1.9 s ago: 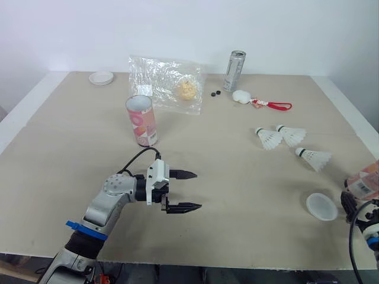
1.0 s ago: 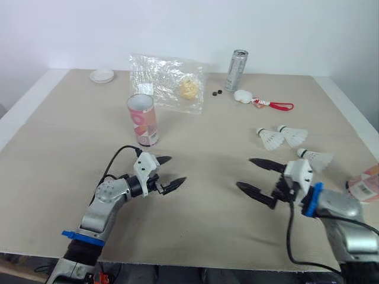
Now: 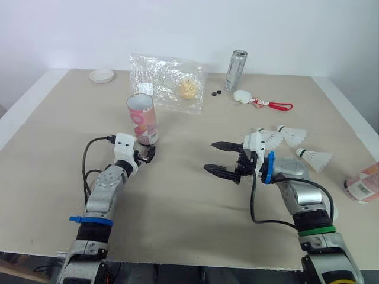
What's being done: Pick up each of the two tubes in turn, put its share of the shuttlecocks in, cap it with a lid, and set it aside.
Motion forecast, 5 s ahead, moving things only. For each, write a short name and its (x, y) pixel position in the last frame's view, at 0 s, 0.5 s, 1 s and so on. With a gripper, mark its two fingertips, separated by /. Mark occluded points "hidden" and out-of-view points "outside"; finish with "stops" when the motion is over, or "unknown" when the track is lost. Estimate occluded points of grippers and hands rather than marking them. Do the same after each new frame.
pink shuttlecock tube: (142, 121) (142, 119) (142, 118) (153, 128) (180, 151) (202, 169) (203, 169) (203, 168) (203, 166) stops
white shuttlecock: (269, 138) (269, 138) (269, 138) (269, 138) (269, 138) (269, 138) (270, 138) (269, 128) (252, 127) (226, 142) (209, 156)
left gripper: (130, 141)/(155, 145) (133, 130)/(160, 134) (134, 128)/(158, 132) (144, 136)/(167, 145) (168, 156)/(179, 173) (188, 172)/(190, 196) (188, 172)/(191, 195) (189, 171)/(191, 195) stops
right gripper: (203, 166)/(211, 144) (205, 164)/(214, 142) (205, 165)/(214, 142) (208, 160)/(219, 139) (231, 152)/(250, 139) (249, 144)/(275, 139) (256, 138)/(271, 135) (258, 129)/(265, 127) (245, 135)/(250, 132) (231, 154)/(232, 138) (240, 163)/(241, 136)

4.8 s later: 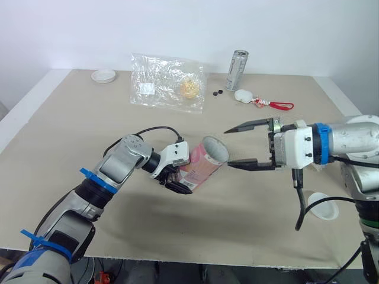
white shuttlecock: (314, 159) (314, 159) (314, 159) (314, 159) (317, 157) (321, 139) (273, 132) (233, 140) (221, 147) (209, 155) (209, 156)
right gripper: (227, 163)/(223, 133) (260, 162)/(268, 141) (293, 160)/(314, 150) (299, 157)/(325, 152) (302, 156)/(316, 153) (309, 143)/(314, 141) (266, 144)/(270, 140) (247, 147)/(256, 142) (267, 143)/(284, 139) (286, 138)/(312, 136) (274, 137)/(300, 132)

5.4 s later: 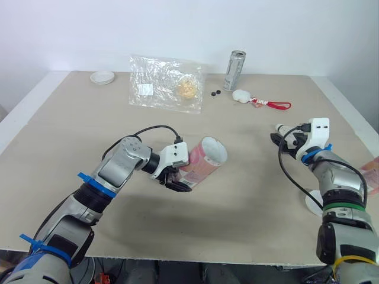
white shuttlecock: (292, 135) (288, 132) (285, 106) (257, 115) (229, 139) (211, 155) (213, 156) hidden hidden hidden hidden
right gripper: (271, 134)/(294, 131) (280, 135)/(285, 133) (280, 114)/(284, 112) (258, 128)/(266, 122) (239, 148)/(246, 133) (235, 147)/(235, 107) (218, 149)/(216, 133) (209, 156)/(208, 147) (200, 164)/(199, 161) stops

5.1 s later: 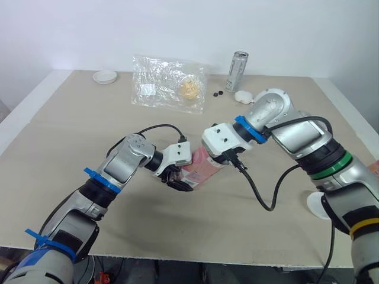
pink shuttlecock tube: (204, 164) (204, 164) (204, 164) (208, 161) (211, 169) (213, 173) (215, 176) (215, 176) (215, 174) stops
white shuttlecock: hidden hidden (212, 157) (210, 151) (213, 160) (215, 163) (217, 166) (217, 166) (217, 164) (218, 164) (220, 165)
white plastic lid: (322, 206) (322, 206) (322, 206) (322, 206) (322, 206) (322, 206) (322, 206) (320, 205) (310, 196) (278, 167) (246, 151)
left gripper: (191, 166)/(194, 190) (191, 166)/(194, 190) (191, 167)/(194, 190) (206, 164)/(211, 186) (213, 171)/(219, 193) (215, 175)/(221, 198) (217, 179)/(223, 203) (217, 179)/(223, 203) (217, 177)/(222, 201) stops
right gripper: (203, 164)/(201, 161) (207, 161)/(206, 158) (219, 154)/(217, 151) (265, 144)/(265, 140) (303, 182)/(313, 168) (310, 193)/(319, 174) (315, 201)/(321, 179) (315, 199)/(318, 189) (306, 187)/(308, 183) (273, 154)/(274, 150) (240, 138)/(240, 133)

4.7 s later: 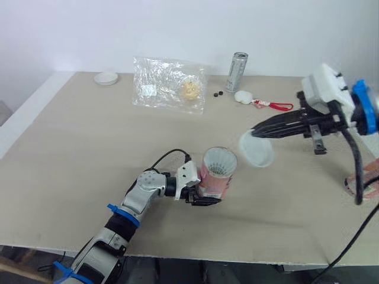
white plastic lid: (256, 149) (238, 153) (227, 155) (225, 157) stops
right gripper: (250, 134)/(251, 129) (230, 141)/(230, 136) (219, 143)/(219, 139) (216, 145)/(215, 141) (215, 144)/(214, 140) (216, 141)/(215, 137) (219, 141)/(218, 136) (223, 139)/(221, 132) (226, 137)/(224, 128) (224, 141)/(222, 134) (220, 147)/(219, 142)

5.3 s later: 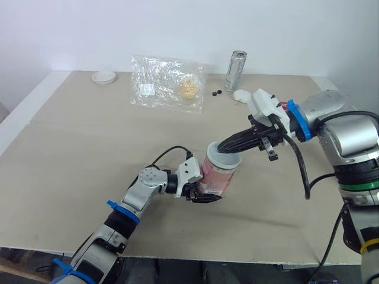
pink shuttlecock tube: (219, 170) (217, 170) (216, 170) (216, 170) (216, 170) (216, 170) (214, 168) (213, 166) (210, 167) (207, 168) (204, 169)
white plastic lid: (224, 155) (222, 156) (220, 156) (220, 156) (220, 156) (220, 156) (219, 154) (217, 152) (213, 153) (208, 155) (205, 156)
left gripper: (217, 174)/(222, 197) (217, 174)/(221, 197) (216, 173)/(221, 196) (215, 173)/(220, 196) (215, 173)/(220, 195) (214, 173)/(219, 195) (208, 166)/(214, 194) (194, 166)/(198, 191) (191, 168)/(195, 193) (187, 169)/(192, 196) (184, 170)/(189, 198)
right gripper: (217, 151)/(217, 147) (216, 154)/(215, 151) (214, 158)/(213, 154) (219, 156)/(218, 152) (227, 150)/(226, 146) (235, 144)/(234, 140) (249, 184)/(253, 163) (217, 199)/(224, 175) (206, 196)/(214, 172) (196, 193)/(204, 170) (187, 191)/(195, 169)

